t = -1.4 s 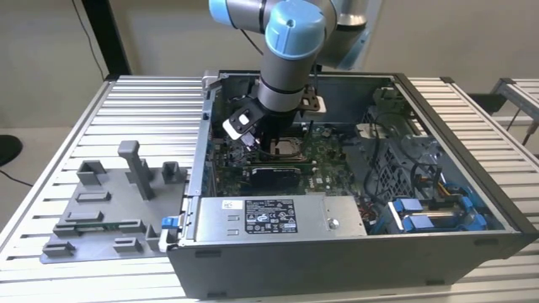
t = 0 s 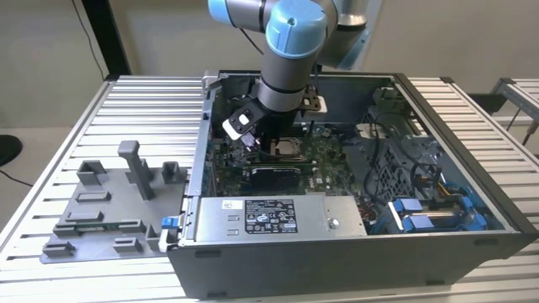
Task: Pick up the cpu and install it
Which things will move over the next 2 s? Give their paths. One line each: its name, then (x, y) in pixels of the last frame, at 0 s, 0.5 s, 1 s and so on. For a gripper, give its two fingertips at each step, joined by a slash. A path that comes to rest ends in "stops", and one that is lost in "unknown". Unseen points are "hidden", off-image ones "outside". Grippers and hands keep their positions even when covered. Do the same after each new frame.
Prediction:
gripper: (263, 159)/(263, 159) (263, 155)/(263, 155) (264, 151)/(264, 151) (264, 144)/(264, 144) (265, 135)/(265, 135)

